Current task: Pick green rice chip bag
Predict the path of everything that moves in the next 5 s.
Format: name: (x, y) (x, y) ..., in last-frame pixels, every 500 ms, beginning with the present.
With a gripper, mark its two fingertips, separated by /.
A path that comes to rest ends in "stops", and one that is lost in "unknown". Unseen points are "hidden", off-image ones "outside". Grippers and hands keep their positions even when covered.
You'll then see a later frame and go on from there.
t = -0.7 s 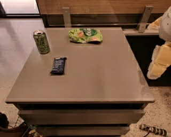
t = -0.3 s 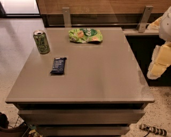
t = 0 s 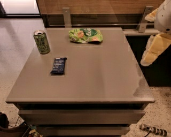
robot gripper: (144, 64)/(146, 18) (129, 46)/(136, 6) (118, 38)/(126, 2) (110, 36)/(117, 3) (105, 35)/(110, 4) (93, 35)/(97, 6) (87, 37)/(92, 10) (82, 40)/(89, 17) (79, 47)/(87, 26) (79, 45)/(85, 28) (79, 43)/(83, 30)

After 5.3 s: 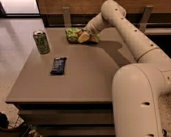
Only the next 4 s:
green rice chip bag: (82, 36) (82, 36) (82, 36) (82, 36) (82, 36) (82, 36) (82, 36) (81, 32) (80, 26)
robot gripper: (80, 41)/(82, 31) (80, 41)/(82, 31) (80, 41)/(82, 31) (80, 41)/(82, 31) (80, 41)/(82, 31) (80, 41)/(82, 31) (80, 41)/(82, 31) (79, 37)/(81, 28) (78, 32)/(80, 22)

